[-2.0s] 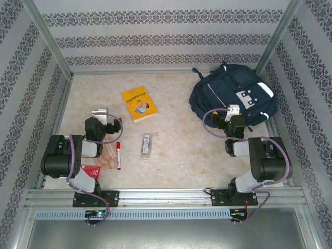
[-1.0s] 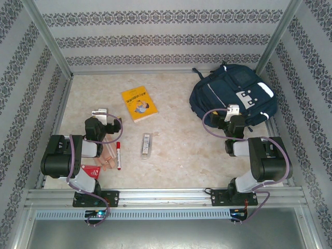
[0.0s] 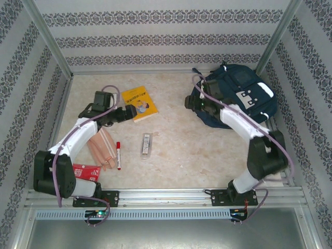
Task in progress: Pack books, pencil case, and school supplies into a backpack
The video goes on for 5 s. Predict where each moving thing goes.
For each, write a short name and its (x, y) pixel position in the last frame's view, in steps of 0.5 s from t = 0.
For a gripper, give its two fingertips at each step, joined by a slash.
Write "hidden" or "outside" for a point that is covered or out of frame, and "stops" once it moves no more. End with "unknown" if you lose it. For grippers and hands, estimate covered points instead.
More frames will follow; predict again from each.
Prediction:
navy blue backpack: (233, 95) (233, 95) (229, 105) (219, 120) (213, 129) (188, 129) (187, 128) (187, 128) (185, 126) (184, 123) (182, 120)
yellow book: (140, 104) (140, 104) (140, 104) (140, 104) (140, 104) (131, 104) stops
robot's left gripper: (121, 117)/(136, 112) (128, 132)/(143, 126) (125, 137)/(141, 130) (152, 131)/(167, 128) (179, 143)/(195, 142) (167, 155)/(184, 156) (169, 133)/(184, 142) (194, 137)/(207, 150) (200, 142)/(203, 149) (198, 139)/(198, 140) (189, 122)/(189, 123)
robot's right gripper: (188, 101)/(201, 102) (189, 88)/(198, 90) (188, 112)/(188, 112) (200, 133)/(209, 136) (232, 130)/(242, 138) (208, 123)/(217, 126) (230, 116)/(239, 123) (236, 118)/(244, 128) (234, 121)/(241, 131) (232, 127)/(238, 137) (226, 127)/(225, 138)

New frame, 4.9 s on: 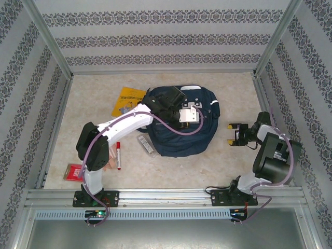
navy blue backpack: (182, 120) (185, 121) (185, 121) (190, 119) (193, 119) (193, 119) (193, 118) (195, 115) (199, 115) (202, 114) (201, 113)
robot's left gripper: (189, 125)/(189, 125) (191, 122)/(191, 123) (192, 122)/(192, 123) (192, 119)/(192, 120) (193, 118)/(193, 119) (193, 119)/(193, 119) (193, 117)/(193, 118) (195, 115)/(195, 115) (200, 120)/(200, 120) (201, 124)/(201, 124) (196, 118)/(199, 123)
robot's right gripper: (228, 128)/(228, 138) (221, 121)/(218, 131) (217, 116)/(216, 119) (221, 125)/(221, 125) (223, 129)/(223, 131) (223, 131)/(223, 131) (222, 134)/(222, 134) (213, 135)/(213, 136) (209, 145)/(209, 145) (204, 153)/(205, 158) (204, 149)/(207, 155)

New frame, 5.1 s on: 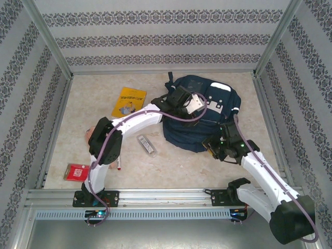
navy blue backpack: (201, 113) (201, 113) (200, 112) (198, 110) (196, 108) (196, 108) (197, 110) (199, 112) (200, 114) (202, 116) (204, 119)
robot's left gripper: (194, 115)/(198, 121) (172, 143)/(180, 145) (198, 159)/(206, 165) (199, 151)/(208, 158) (185, 147)/(195, 150) (191, 147)/(200, 149) (195, 151)/(195, 151) (203, 150)/(203, 150) (181, 151)/(181, 151) (184, 154)/(184, 154) (193, 156)/(193, 157)
robot's right gripper: (203, 144)/(207, 150) (200, 140)/(207, 143) (212, 128)/(224, 137) (206, 130)/(206, 130) (201, 124)/(201, 124) (205, 123)/(208, 133) (206, 132)/(211, 145) (205, 133)/(206, 139) (214, 138)/(214, 138) (211, 132)/(214, 144) (204, 149)/(205, 151)

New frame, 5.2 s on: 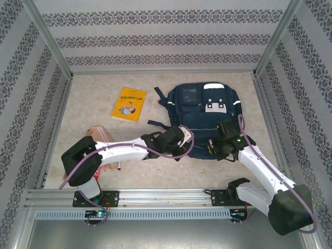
navy blue backpack: (204, 120) (206, 119) (206, 118) (206, 118) (206, 118) (206, 118) (207, 117) (209, 116) (210, 118) stops
robot's left gripper: (187, 150)/(187, 150) (186, 145)/(186, 145) (196, 148)/(197, 150) (171, 134)/(178, 143) (177, 137)/(179, 141) (184, 142)/(184, 142) (174, 134)/(179, 145) (177, 133)/(182, 143) (185, 132)/(187, 140) (190, 137)/(191, 139) (190, 136)/(190, 136)
robot's right gripper: (209, 148)/(209, 148) (210, 141)/(215, 153) (199, 146)/(203, 156) (209, 148)/(209, 148) (214, 140)/(217, 150) (207, 140)/(213, 159) (202, 148)/(202, 151) (211, 146)/(211, 146) (213, 149)/(213, 149) stops

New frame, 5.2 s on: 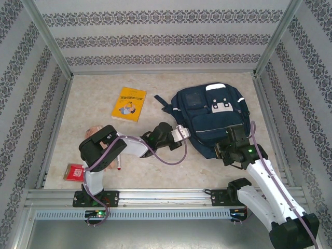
navy blue backpack: (212, 119) (213, 121) (212, 123) (212, 123) (212, 123) (203, 122) (198, 121) (199, 120) (200, 120) stops
yellow book: (129, 104) (129, 104) (129, 104) (129, 104) (129, 104) (129, 104) (129, 104) (129, 104) (129, 106) (129, 109) (129, 112)
robot's left gripper: (187, 136)/(187, 136) (172, 120)/(172, 120) (171, 118)/(175, 124) (160, 114)/(168, 119) (138, 144)/(147, 146) (134, 145)/(145, 147) (142, 138)/(153, 139) (141, 136)/(152, 136) (127, 113)/(138, 110) (122, 112)/(132, 109) (125, 125)/(134, 121)
robot's right gripper: (216, 150)/(216, 150) (218, 152)/(218, 152) (216, 134)/(229, 149) (228, 130)/(240, 142) (217, 134)/(224, 142) (210, 134)/(210, 134) (202, 125)/(202, 125) (209, 106)/(209, 106) (210, 133)/(212, 140) (190, 125)/(199, 130) (146, 119)/(154, 121)

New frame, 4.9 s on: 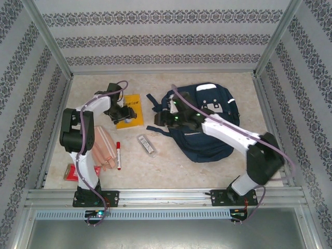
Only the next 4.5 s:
yellow book: (129, 112) (127, 114) (125, 115) (124, 114) (122, 113) (124, 113) (125, 114) (125, 114) (130, 112) (138, 113)
robot's left gripper: (125, 122)/(134, 118) (123, 126)/(131, 121) (117, 125)/(123, 122) (117, 125)/(121, 122) (116, 125)/(120, 122) (116, 124)/(118, 123) (117, 123)/(117, 123) (116, 122)/(116, 122) (119, 121)/(119, 121) (134, 119)/(135, 119)
robot's right gripper: (154, 121)/(163, 123) (136, 120)/(143, 121) (131, 119)/(138, 120) (132, 115)/(138, 119) (129, 108)/(133, 111) (132, 114)/(138, 117) (132, 118)/(136, 120) (131, 121)/(134, 124) (129, 112)/(131, 116) (141, 119)/(143, 123)

